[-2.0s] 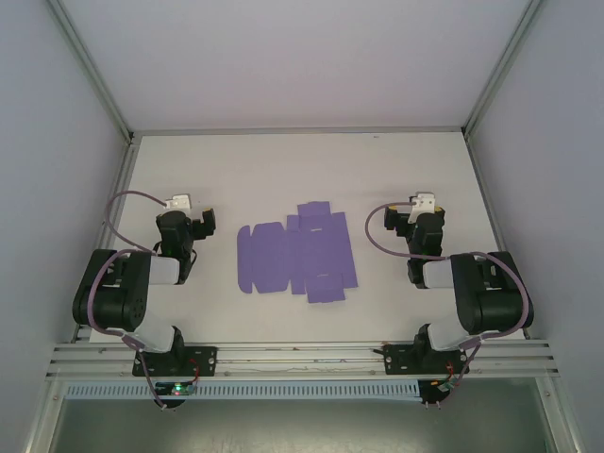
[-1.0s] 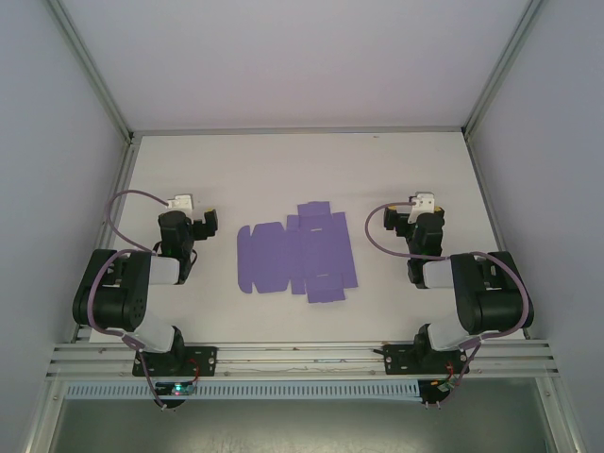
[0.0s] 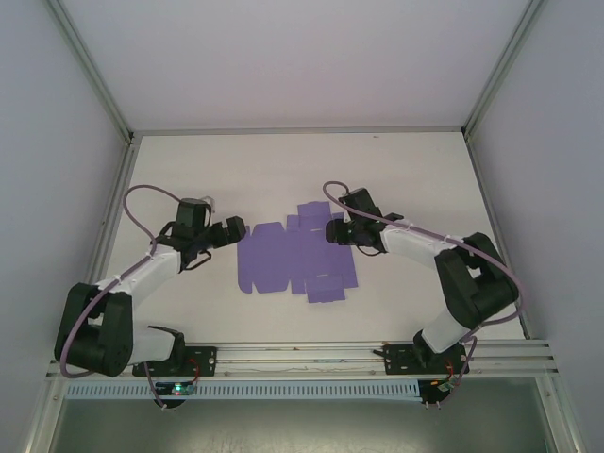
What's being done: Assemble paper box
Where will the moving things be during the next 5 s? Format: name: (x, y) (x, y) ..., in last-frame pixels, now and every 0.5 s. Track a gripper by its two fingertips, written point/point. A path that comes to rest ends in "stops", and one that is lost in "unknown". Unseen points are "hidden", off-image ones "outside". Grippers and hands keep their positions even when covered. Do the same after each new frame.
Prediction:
purple paper box: (298, 253) (294, 248) (293, 243) (293, 241) (294, 232) (296, 206) (297, 194) (299, 202) (301, 223) (300, 249) (298, 258)
robot's left gripper: (213, 233)/(241, 224) (233, 250)/(258, 240) (252, 246)/(272, 235) (250, 236)/(268, 228) (262, 228)/(262, 228) (260, 199)/(261, 199) (257, 197)/(258, 197) (248, 195)/(252, 195) (196, 244)/(226, 231) (209, 233)/(238, 221) (248, 205)/(268, 195)
robot's right gripper: (330, 229)/(342, 229) (332, 234)/(341, 236) (332, 232)/(339, 234) (331, 231)/(338, 232) (331, 232)/(342, 234) (348, 207)/(365, 207) (346, 205)/(353, 203) (351, 205)/(351, 204) (349, 234)/(349, 234) (335, 221)/(335, 221) (315, 216)/(315, 216)

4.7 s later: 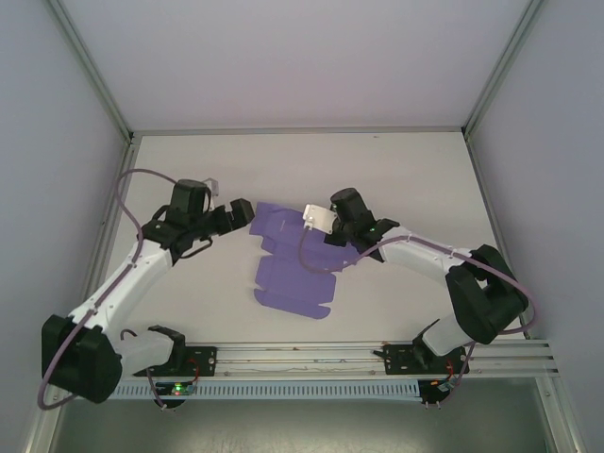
purple paper box: (299, 259) (297, 258) (295, 257) (294, 257) (296, 257) (295, 257) (289, 255) (284, 253) (285, 255) (290, 255) (297, 254)
robot's left gripper: (222, 221)/(250, 210) (261, 201)/(279, 193) (275, 212)/(290, 206) (292, 207)/(294, 205) (277, 213)/(292, 206) (213, 251)/(243, 242) (240, 242)/(261, 237) (259, 236)/(265, 235) (257, 235)/(261, 234) (209, 223)/(239, 214) (224, 212)/(248, 205)
robot's right gripper: (324, 217)/(324, 217) (316, 215)/(316, 214) (317, 213)/(317, 212) (318, 213)/(318, 213) (320, 216)/(320, 215) (325, 218)/(325, 217) (320, 218)/(320, 218) (314, 218)/(314, 218) (315, 218)/(315, 218) (316, 219)/(316, 219) (313, 214)/(313, 213)

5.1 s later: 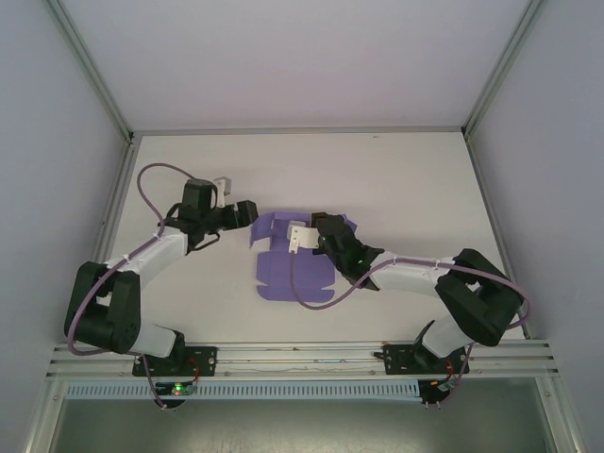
robot's left gripper: (235, 212)/(256, 208) (259, 230)/(275, 234) (265, 235)/(278, 242) (268, 234)/(282, 241) (283, 228)/(285, 229) (282, 224)/(284, 225) (267, 223)/(283, 227) (273, 231)/(280, 233) (279, 224)/(280, 224) (270, 221)/(282, 223) (278, 222)/(279, 222)
robot's right gripper: (313, 215)/(313, 214) (316, 213)/(316, 212) (316, 215)/(316, 215) (316, 224)/(316, 224) (315, 226)/(315, 226) (315, 224)/(315, 224) (316, 224)/(316, 224) (315, 224)/(315, 224) (316, 223)/(316, 223) (315, 226)/(315, 226) (313, 228)/(314, 227)

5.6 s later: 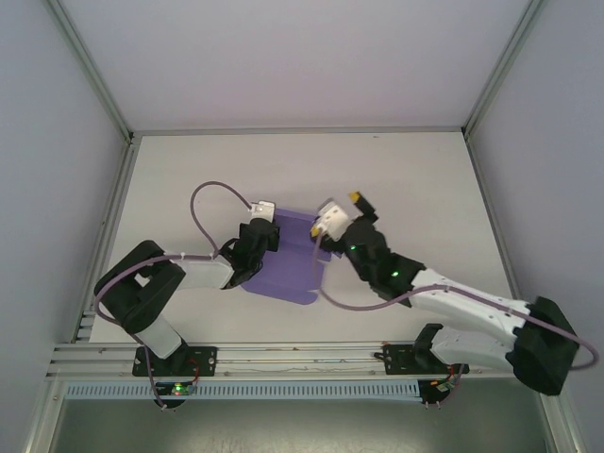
robot's left gripper: (268, 217)/(270, 217) (265, 215)/(267, 215) (263, 218)/(265, 218) (262, 217)/(264, 217) (261, 218)/(263, 218) (260, 216)/(261, 216) (256, 210)/(257, 210) (255, 210)/(257, 210) (256, 211)/(257, 211) (255, 209)/(257, 209) (260, 214)/(261, 214)
robot's right gripper: (319, 219)/(349, 196) (340, 208)/(372, 193) (319, 227)/(345, 207) (316, 219)/(343, 200) (324, 221)/(325, 221) (308, 208)/(309, 208) (330, 227)/(346, 223) (330, 237)/(349, 232) (338, 244)/(363, 238) (330, 236)/(356, 230) (312, 230)/(339, 223)

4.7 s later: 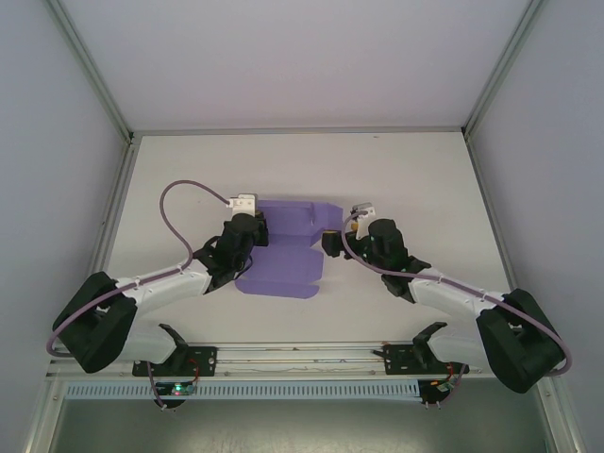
robot's right gripper: (325, 230)/(351, 224) (305, 228)/(333, 219) (311, 221)/(344, 210) (364, 206)/(395, 204) (316, 227)/(334, 218) (299, 225)/(314, 217) (296, 222)/(308, 217) (306, 213)/(308, 213) (313, 211)/(314, 210) (318, 208)/(319, 208) (315, 215)/(329, 212)

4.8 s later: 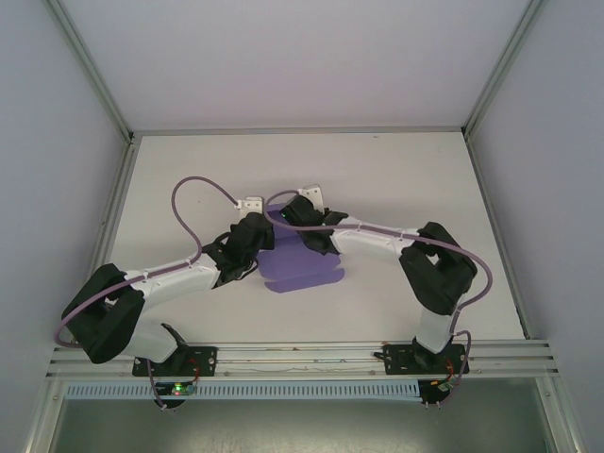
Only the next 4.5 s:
purple paper box: (295, 245) (288, 246) (286, 247) (287, 249) (284, 251) (283, 256) (281, 258) (277, 256) stops
robot's left gripper: (261, 218)/(263, 218) (257, 216)/(258, 216) (254, 216)/(256, 216) (255, 217)/(257, 217) (256, 219)/(258, 219) (282, 215)/(283, 216) (296, 233)/(297, 234) (297, 220)/(298, 245) (273, 191)/(290, 224) (168, 230)/(206, 223)
robot's right gripper: (316, 213)/(323, 212) (306, 214)/(326, 208) (308, 210)/(337, 200) (328, 219)/(354, 216) (313, 229)/(341, 223) (356, 227)/(389, 227) (376, 235)/(409, 238) (369, 241)/(401, 242) (319, 227)/(341, 209) (293, 234)/(296, 217)

